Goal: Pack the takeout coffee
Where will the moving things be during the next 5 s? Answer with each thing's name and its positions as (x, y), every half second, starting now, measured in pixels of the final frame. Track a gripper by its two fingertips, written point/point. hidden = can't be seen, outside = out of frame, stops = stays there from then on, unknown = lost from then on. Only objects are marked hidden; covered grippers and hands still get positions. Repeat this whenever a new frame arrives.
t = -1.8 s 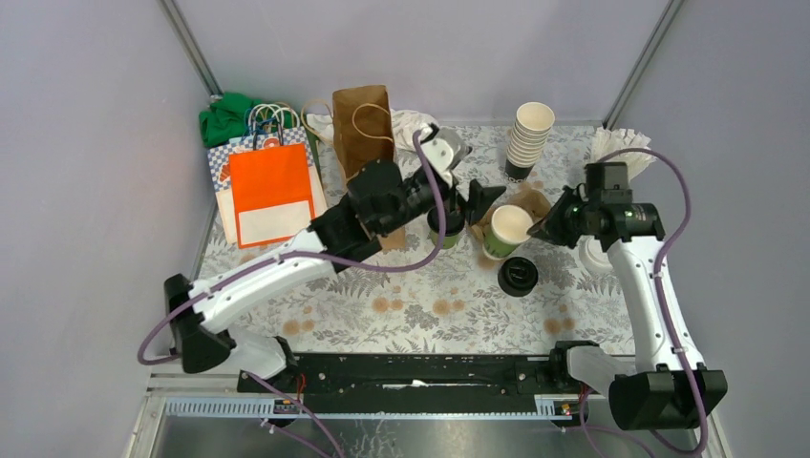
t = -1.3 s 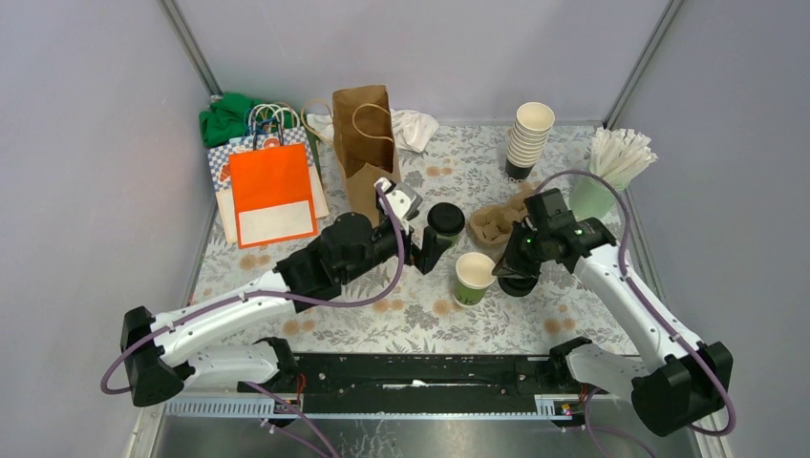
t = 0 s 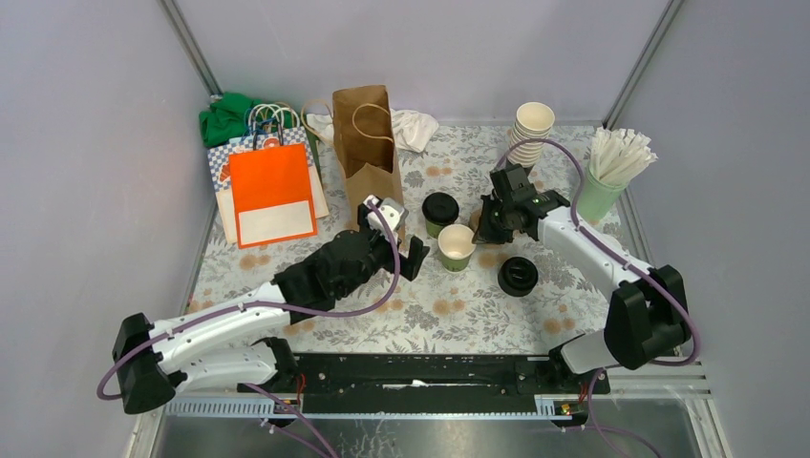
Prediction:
open green paper cup: (456, 247) (463, 259) stops
brown paper bag: (370, 163) (370, 161) (367, 158) (367, 154) (364, 147) stops
robot's left gripper: (396, 225)/(429, 247) (400, 230)/(431, 244) (416, 215)/(423, 216) (418, 197)/(422, 197) (403, 186)/(408, 186) (418, 192)/(426, 192) (420, 195)/(426, 195) (421, 198)/(426, 198) (416, 196)/(423, 196) (410, 194)/(416, 194) (415, 198)/(422, 198)
robot's right gripper: (475, 240)/(475, 240) (478, 253)/(491, 255) (473, 221)/(484, 223) (459, 206)/(468, 209) (459, 207)/(468, 209) stops

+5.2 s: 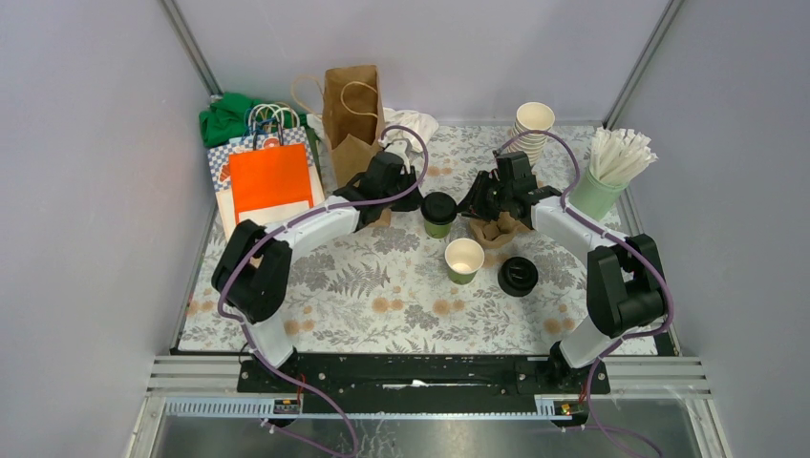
robot's right gripper: (457, 209)/(462, 212) (457, 209)/(461, 212) (455, 209)/(458, 211) (455, 210)/(457, 211) (455, 210)/(456, 211) (455, 210)/(456, 211) (455, 210)/(456, 211) (454, 210)/(455, 211) (457, 208)/(459, 209) (459, 202)/(462, 204) (469, 186)/(472, 188)

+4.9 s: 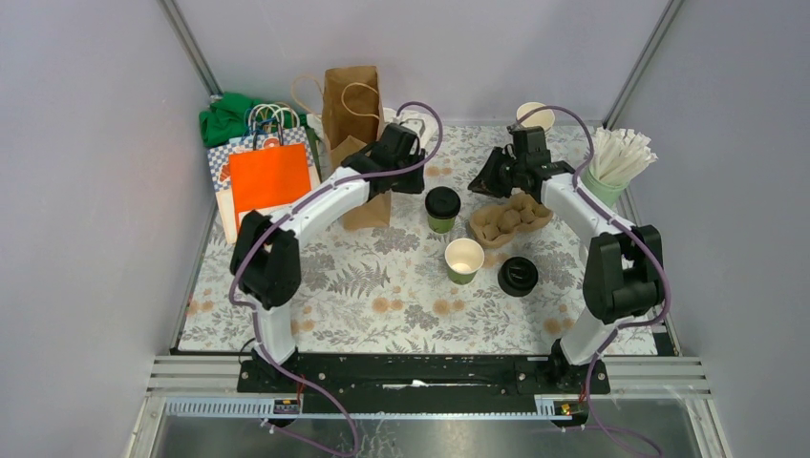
robot's left gripper: (416, 186)/(424, 187) (413, 197)/(417, 197) (427, 178)/(431, 179) (429, 176)/(434, 177) (433, 181)/(438, 181) (425, 199)/(429, 199) (413, 194)/(421, 194) (414, 194)/(421, 194) (418, 197)/(425, 197) stops
robot's right gripper: (469, 187)/(472, 188) (465, 199)/(469, 201) (465, 213)/(472, 217) (462, 208)/(470, 213) (460, 209)/(467, 214) (459, 204)/(465, 209) (460, 204)/(467, 209) (460, 222)/(467, 226) (455, 222)/(463, 226) stops

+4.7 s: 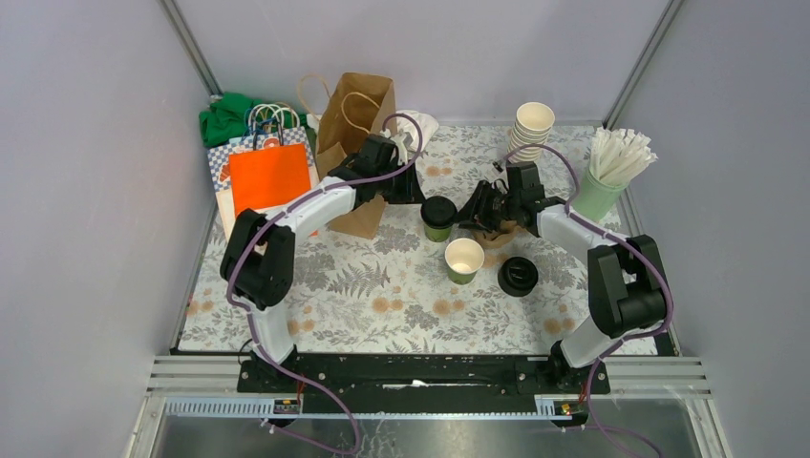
robot's left gripper: (419, 201)/(425, 201) (422, 201)/(426, 201) (426, 199)/(427, 199) (426, 198)/(426, 198) (427, 196)/(427, 196) (428, 196)/(428, 196) (429, 192)/(430, 192) (430, 174)/(436, 174) (428, 188)/(436, 189) (430, 214)/(457, 230) (402, 208)/(432, 216)
robot's right gripper: (452, 220)/(459, 224) (452, 220)/(457, 224) (452, 219)/(456, 222) (451, 219)/(453, 221) (449, 220)/(451, 221) (448, 221)/(450, 222) (448, 219)/(451, 221) (452, 213)/(458, 217) (464, 197)/(473, 200) (498, 221)/(530, 230) (528, 253)/(563, 273)

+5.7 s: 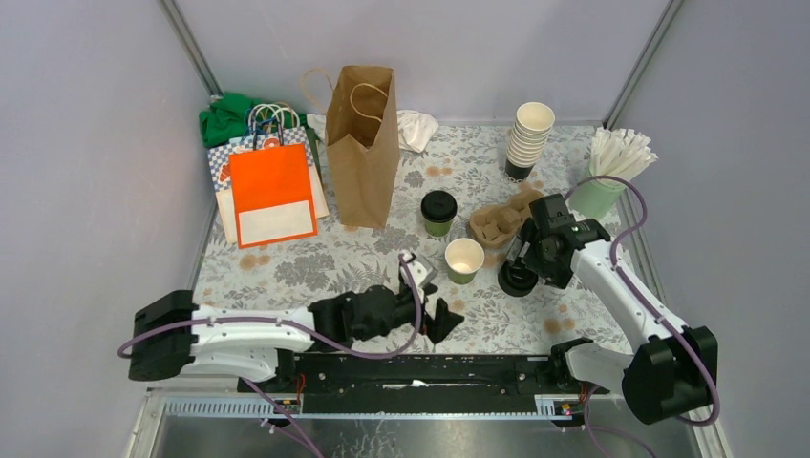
robot's left gripper: (438, 288)/(463, 315) (446, 301)/(470, 327) (446, 298)/(471, 323) (446, 300)/(471, 324) (458, 298)/(482, 323) (459, 294)/(485, 319) (463, 294)/(488, 319) (473, 299)/(491, 319) (496, 307)/(500, 310) (492, 296)/(492, 296) (478, 276)/(478, 276)

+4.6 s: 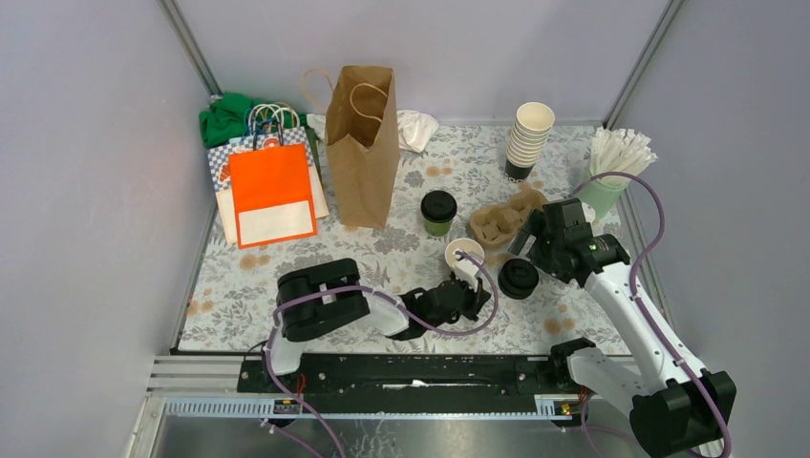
robot's left gripper: (490, 294)/(490, 294) (476, 275)/(476, 275) (477, 277)/(477, 277) (482, 289)/(488, 292) (490, 290)/(498, 295) (496, 285)/(503, 290) (493, 284)/(500, 288) (488, 288)/(495, 290) (485, 285)/(494, 285) (486, 281)/(492, 279) (486, 278)/(492, 275)
robot's right gripper: (514, 249)/(546, 268) (512, 258)/(544, 276) (510, 259)/(542, 277) (503, 260)/(535, 276) (503, 259)/(534, 275) (506, 258)/(538, 273) (504, 260)/(531, 273) (504, 261)/(529, 273) stops

